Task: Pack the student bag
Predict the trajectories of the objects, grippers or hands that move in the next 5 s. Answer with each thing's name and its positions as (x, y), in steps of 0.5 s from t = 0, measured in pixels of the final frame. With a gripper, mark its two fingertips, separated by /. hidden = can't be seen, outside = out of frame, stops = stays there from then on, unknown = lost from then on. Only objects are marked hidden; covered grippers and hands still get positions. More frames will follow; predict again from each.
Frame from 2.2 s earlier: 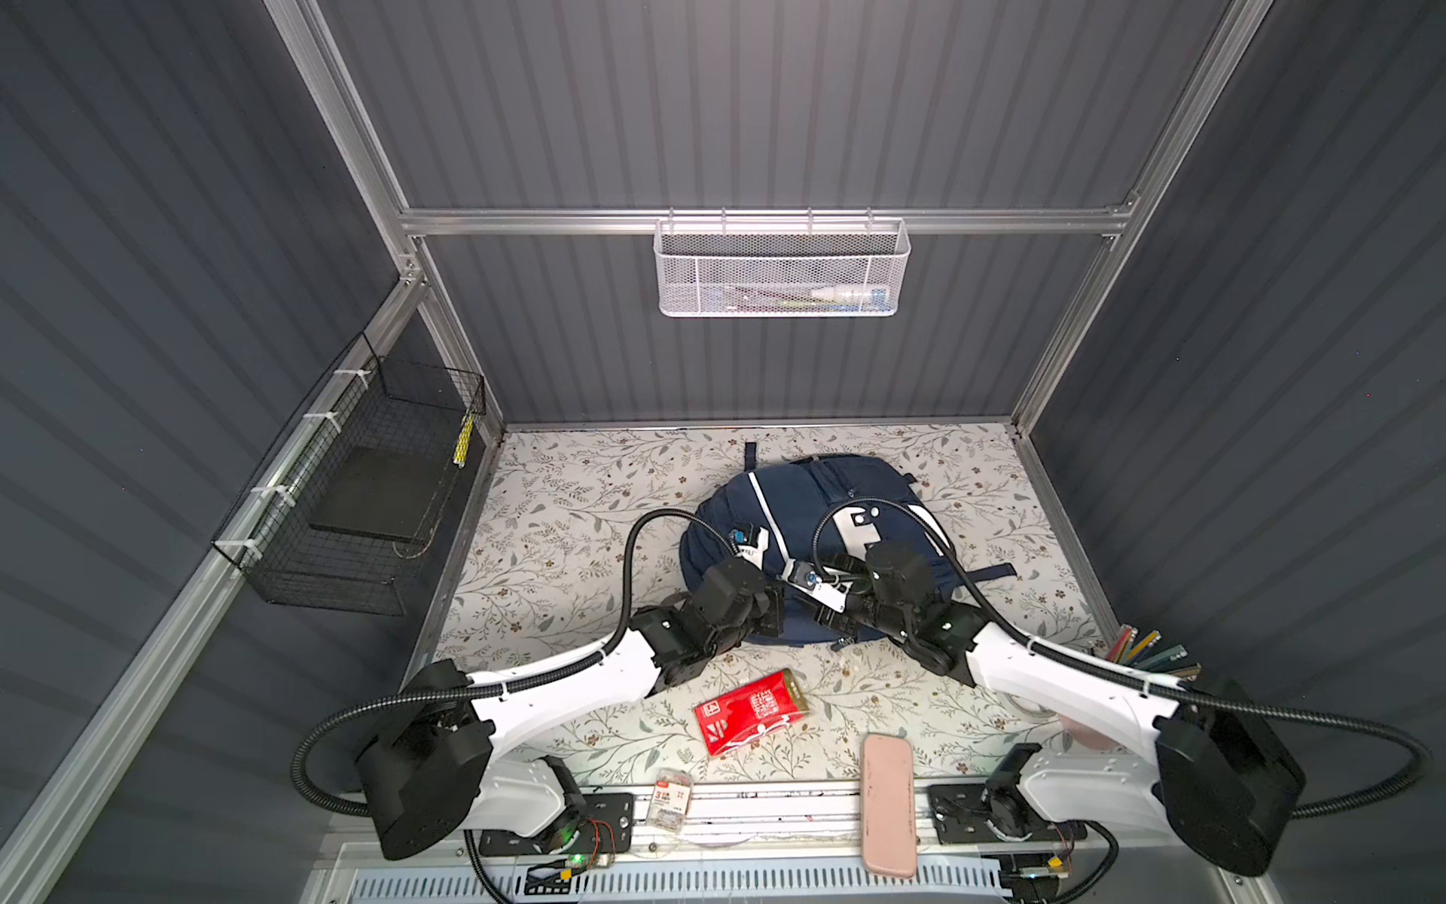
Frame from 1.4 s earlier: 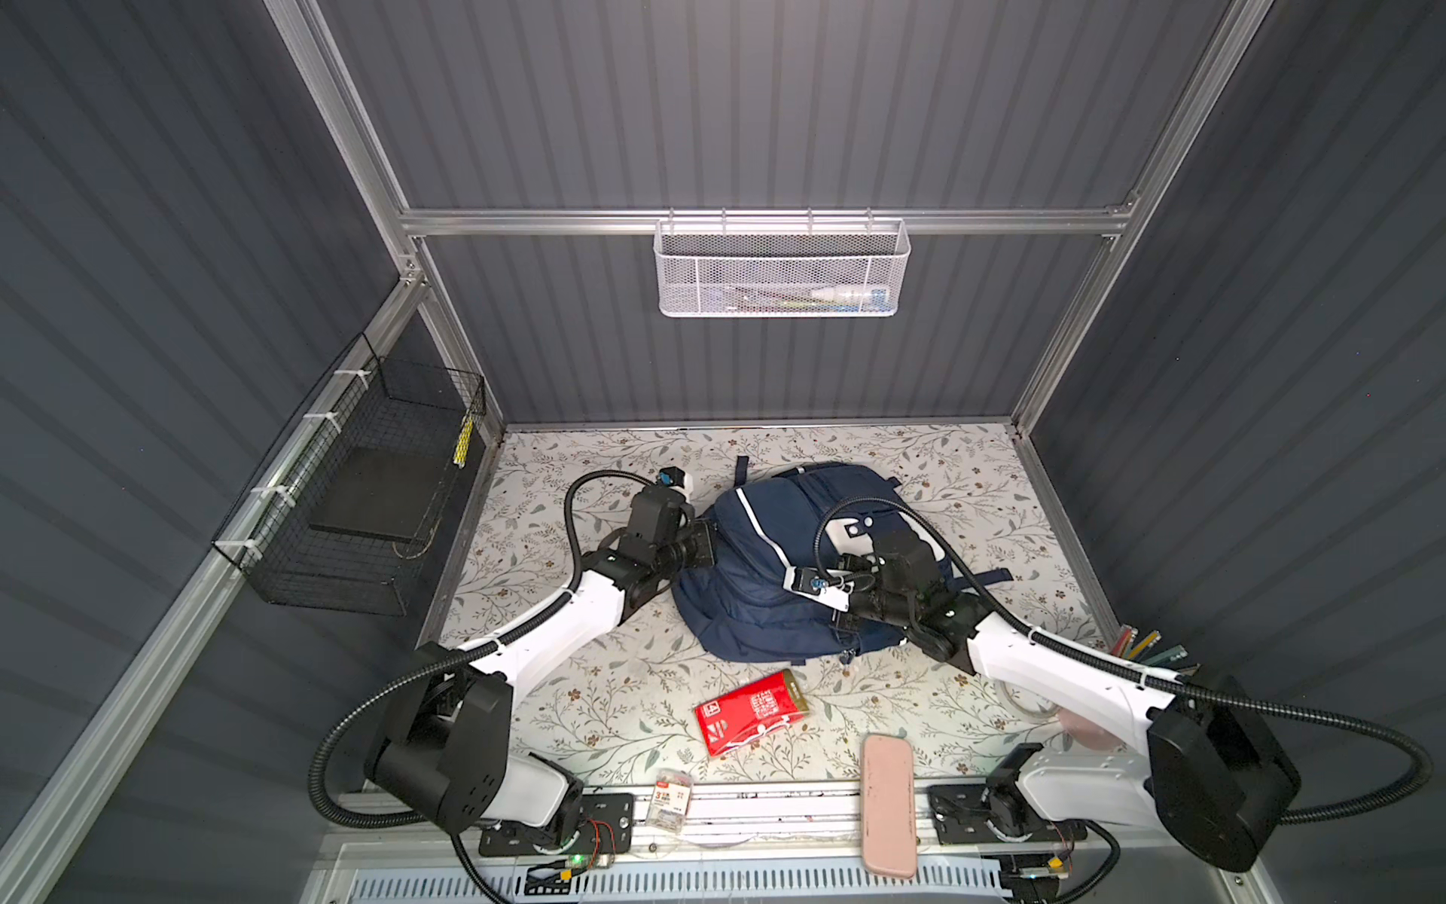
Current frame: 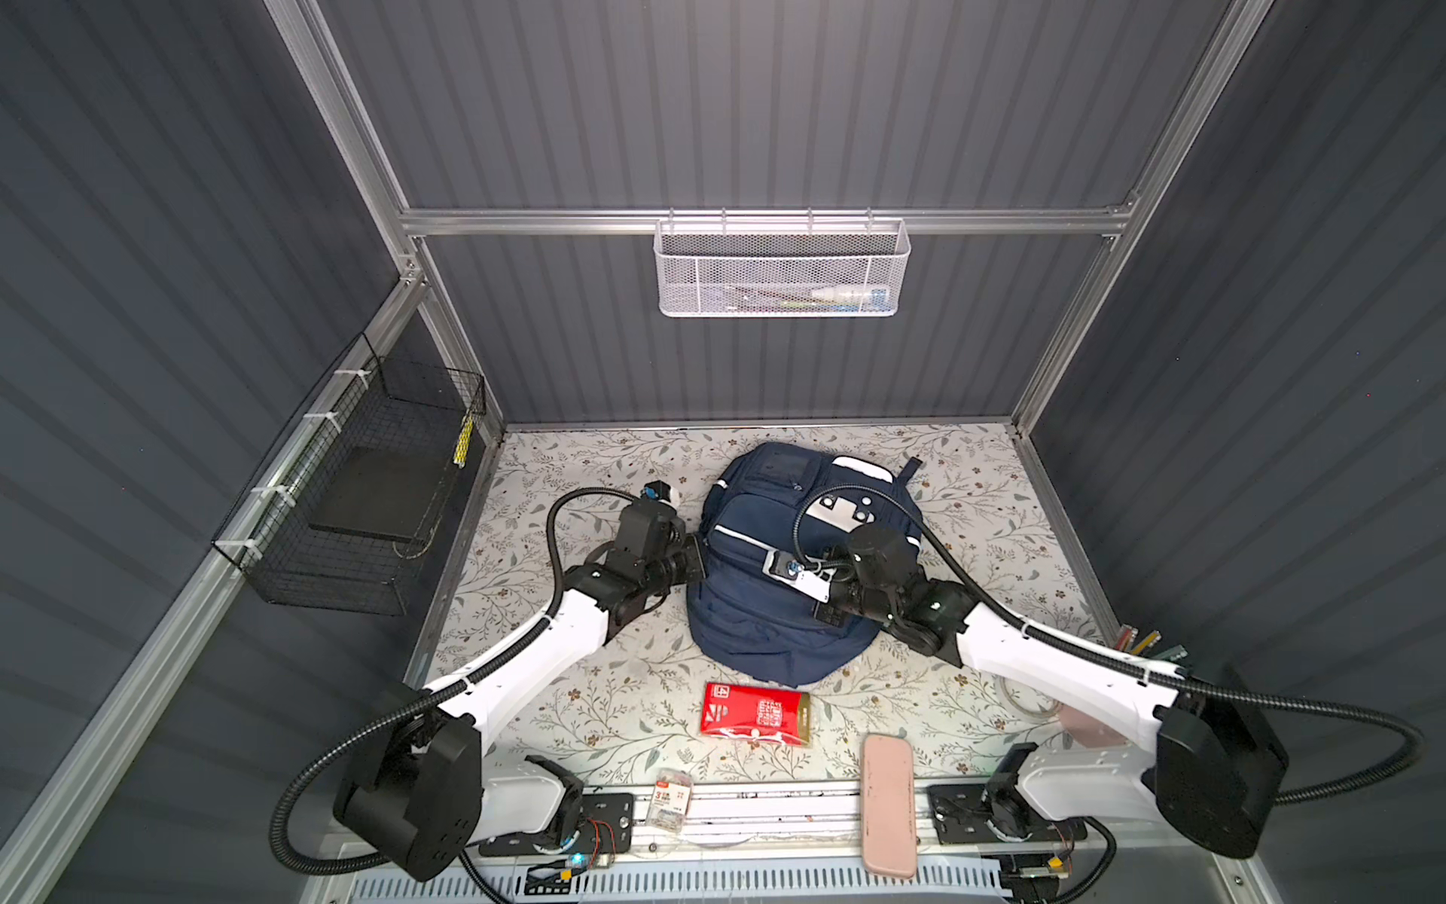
navy blue backpack: (802, 560) (808, 559) (813, 558) (826, 552) (836, 546) stops
left gripper: (703, 551)/(703, 567) (721, 560)/(721, 576) (729, 565)/(729, 581) (742, 542)/(742, 555) (742, 514)/(740, 531) (719, 506)/(713, 537) (707, 624)/(709, 646) (700, 662)/(698, 683) (709, 683)/(698, 707) (709, 673)/(698, 698) (749, 636)/(738, 659)
right gripper: (816, 610)/(822, 594) (811, 610)/(818, 596) (779, 603)/(786, 589) (800, 585)/(805, 570) (821, 583)/(826, 568) (809, 613)/(814, 596) (827, 685)/(816, 660) (820, 719)/(820, 696) (784, 712)/(786, 698) (791, 712)/(793, 698) (819, 697)/(821, 684)

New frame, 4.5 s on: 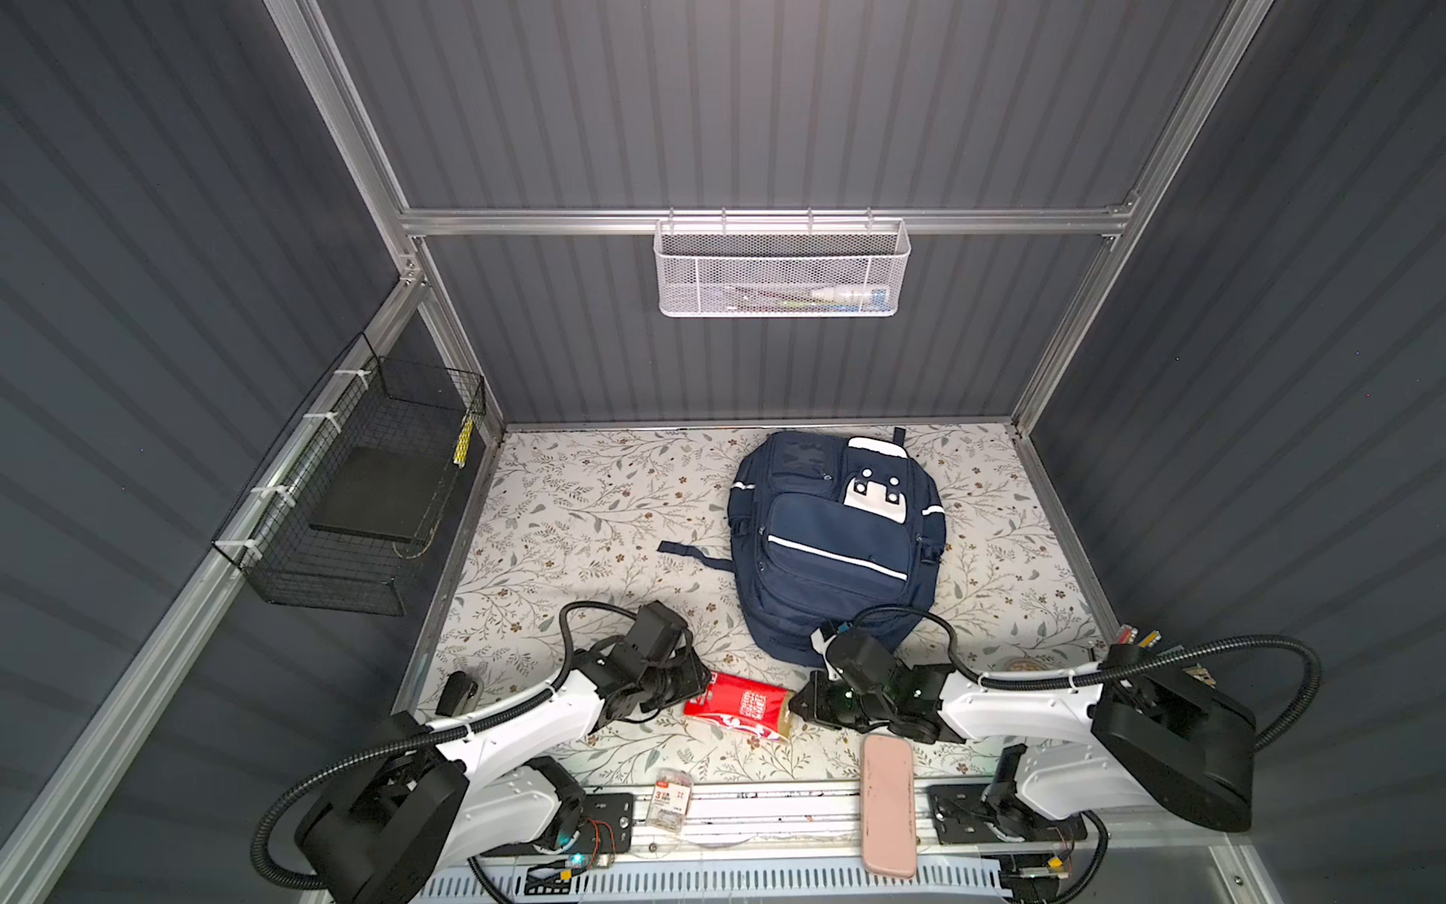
flat red box: (741, 703) (769, 692) (797, 680) (815, 668) (818, 653) (821, 639) (826, 617) (835, 583) (839, 569) stops
left gripper: (709, 673)/(698, 698) (749, 636)/(738, 659) (789, 599)/(778, 620) (814, 574)/(803, 593) (817, 568)/(805, 585) (819, 562)/(808, 577) (821, 556)/(809, 571) (822, 552)/(809, 570) (824, 565)/(810, 583) (826, 574)/(811, 593) (828, 576)/(812, 596)
right gripper: (791, 712)/(793, 698) (819, 697)/(821, 684) (846, 682)/(849, 671) (864, 667)/(865, 655) (865, 649)/(865, 637) (867, 632)/(865, 619) (873, 614)/(872, 600) (886, 595)/(888, 581) stops

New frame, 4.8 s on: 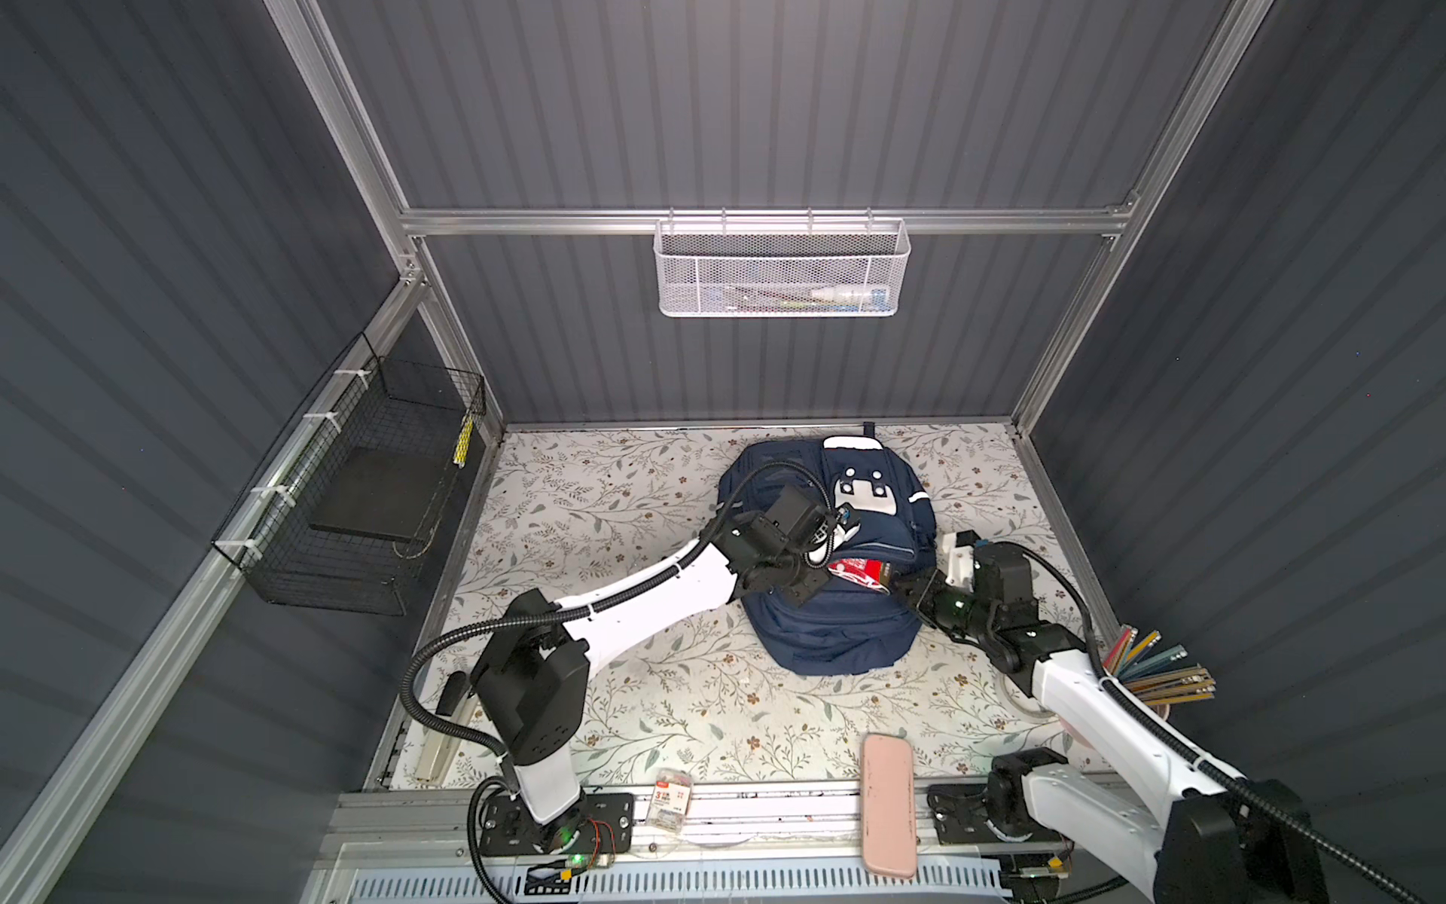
left gripper: (827, 576)/(811, 597) (829, 576)/(813, 594) (829, 588)/(813, 608) (830, 595)/(812, 618) (797, 522)/(790, 546) (792, 519)/(785, 543) (784, 562)/(780, 583) (793, 552)/(788, 575) (799, 532)/(793, 557) (792, 534)/(788, 557) (786, 538)/(784, 560)
right gripper: (888, 590)/(892, 576) (881, 576)/(886, 563) (904, 606)/(901, 583) (873, 642)/(873, 619) (844, 621)/(842, 594) (857, 593)/(857, 569) (859, 552)/(861, 531) (843, 571)/(848, 547) (824, 604)/(828, 574) (800, 622)/(805, 600) (813, 615)/(820, 594)

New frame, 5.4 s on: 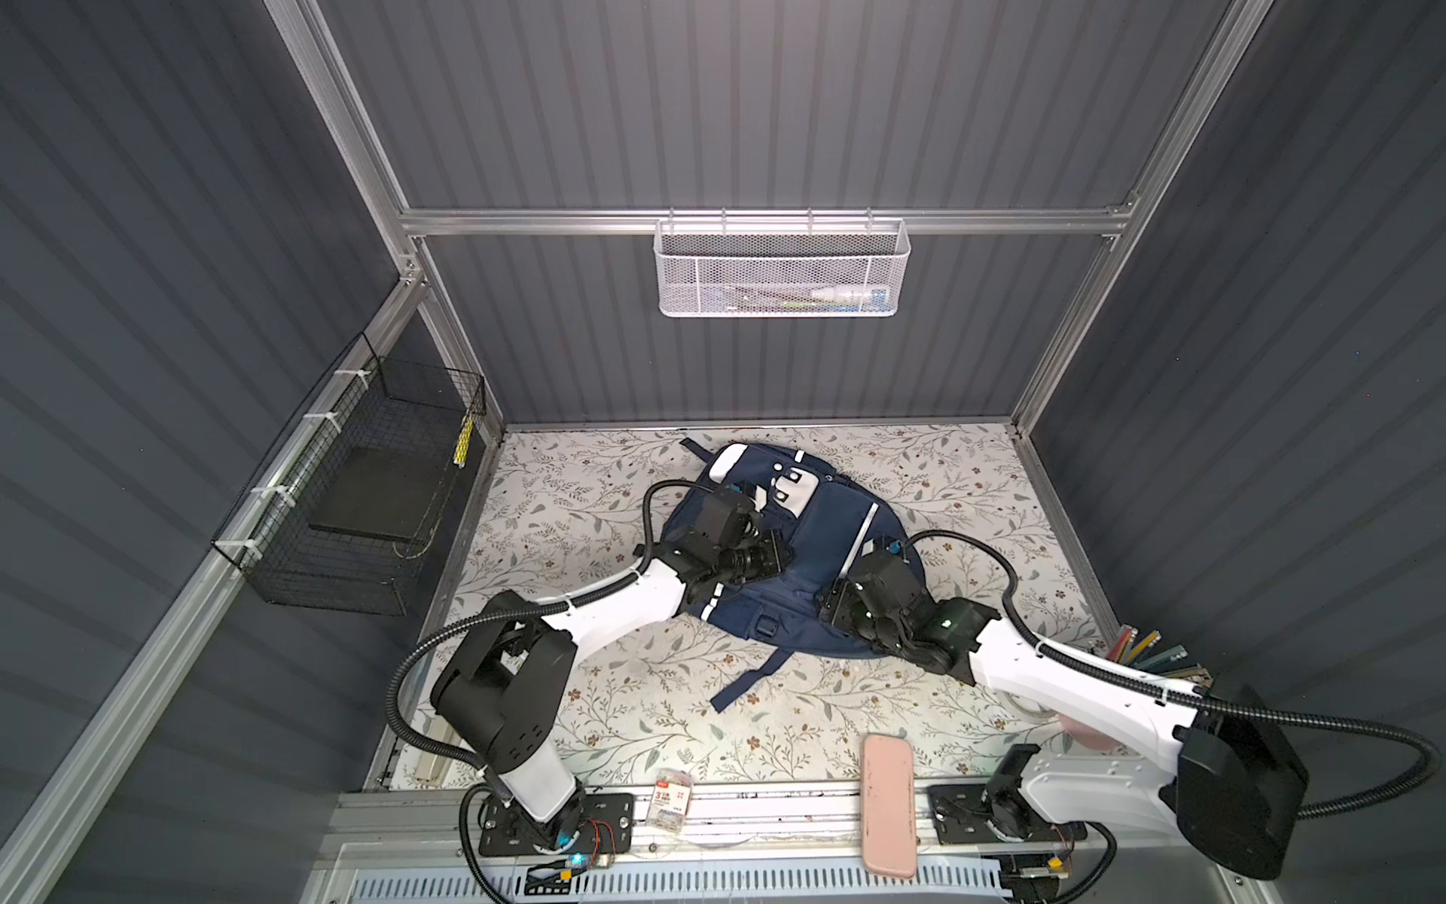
left gripper: (784, 547)/(780, 567) (793, 545)/(789, 568) (804, 539)/(801, 564) (788, 514)/(783, 539) (758, 509)/(752, 533) (732, 552)/(730, 574) (761, 552)/(759, 575) (797, 512)/(796, 536) (802, 524)/(797, 545) stops
right gripper: (822, 615)/(829, 594) (821, 615)/(829, 594) (842, 609)/(851, 589) (874, 591)/(883, 570) (887, 562)/(894, 540) (854, 521)/(855, 502) (839, 510)/(839, 490) (854, 571)/(857, 551) (837, 593)/(843, 575) (832, 584)/(836, 566) (821, 587)/(825, 569)

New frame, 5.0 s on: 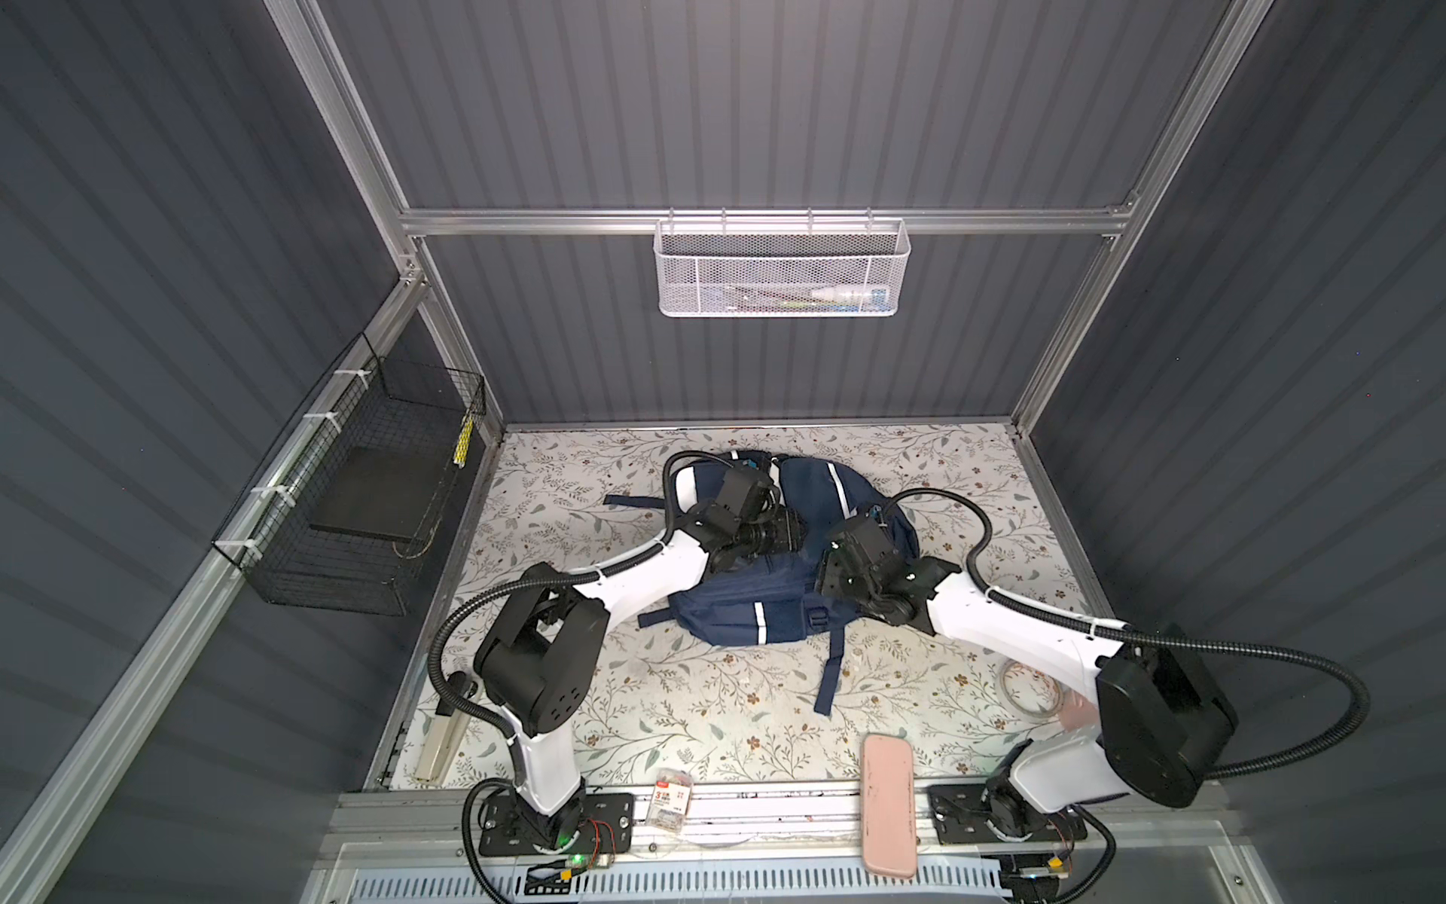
left gripper: (800, 524)/(795, 547) (802, 524)/(798, 547) (804, 526)/(800, 547) (802, 523)/(800, 545) (801, 528)/(799, 551) (793, 533)/(791, 556) (793, 533)/(791, 556) (795, 533)/(793, 556) (804, 534)/(802, 556) (838, 539)/(835, 560) (825, 547)/(820, 567)
right gripper: (820, 588)/(825, 570) (843, 594)/(847, 576) (841, 596)/(846, 578) (831, 593)/(836, 575) (861, 588)/(867, 570) (887, 585)/(893, 567) (877, 585)/(881, 567) stops

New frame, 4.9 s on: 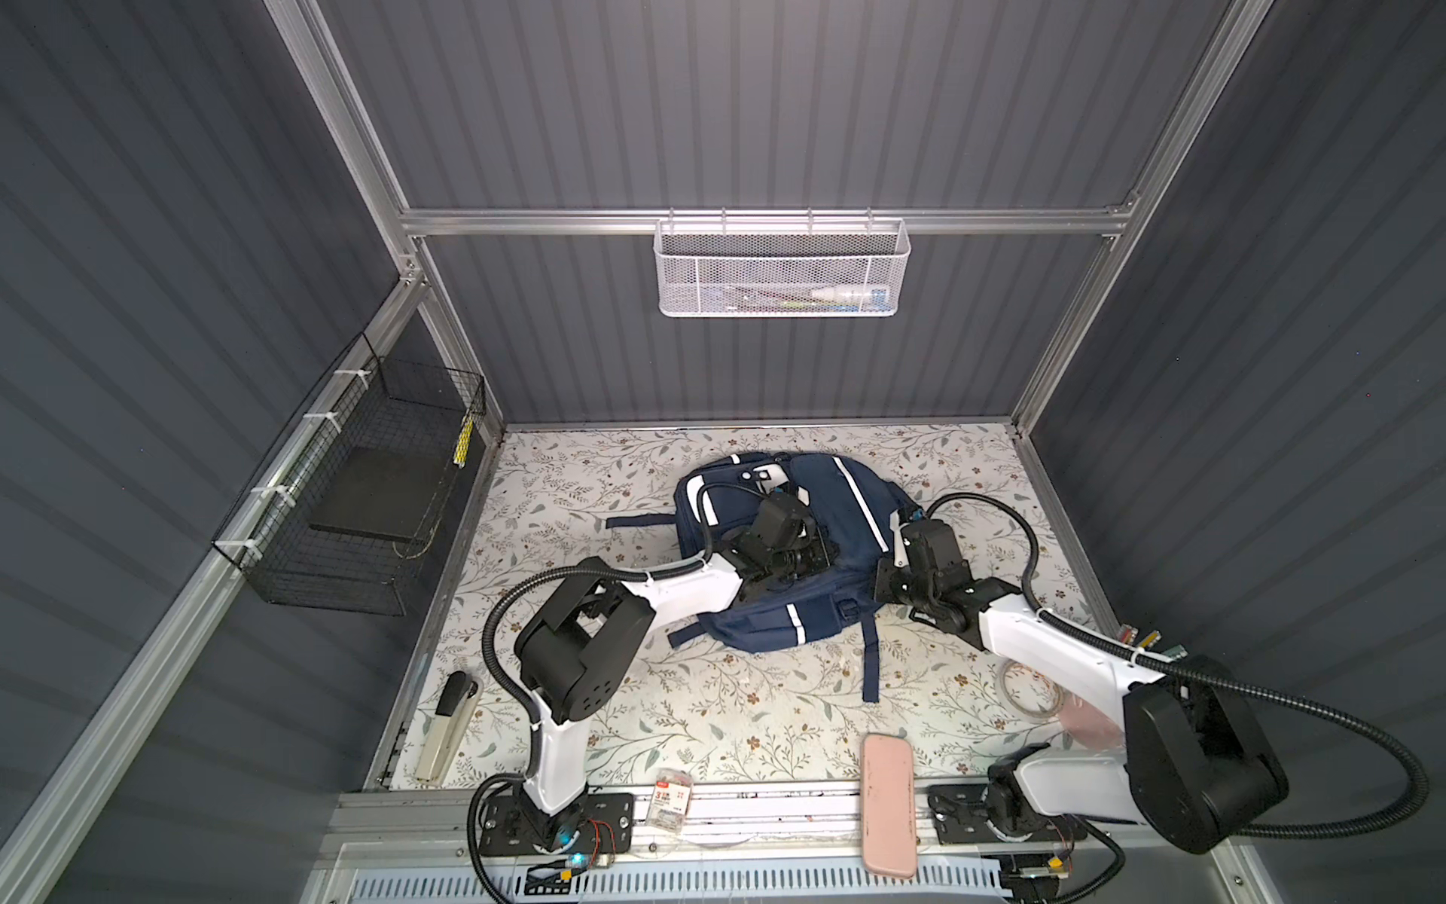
navy blue backpack: (798, 549) (777, 566) (764, 568) (759, 566) (759, 565) (759, 565) (759, 565) (742, 564) (721, 556) stops
left gripper: (829, 545)/(825, 565) (810, 556)/(804, 574) (790, 554)/(783, 573) (778, 553)/(771, 573) (775, 554)/(768, 574) (772, 555)/(765, 575) (767, 556)/(761, 576) (743, 527)/(739, 547) (727, 560)/(725, 580) (735, 598)/(731, 619) (722, 600)/(716, 621)
right gripper: (877, 594)/(879, 576) (862, 592)/(864, 574) (843, 612)/(844, 594) (821, 628)/(822, 610) (818, 637)/(819, 619) (829, 640)/(829, 621) (857, 624)/(857, 606) (830, 648)/(827, 630) (783, 663)/(779, 645) (764, 662)/(759, 644) (813, 629)/(808, 611)

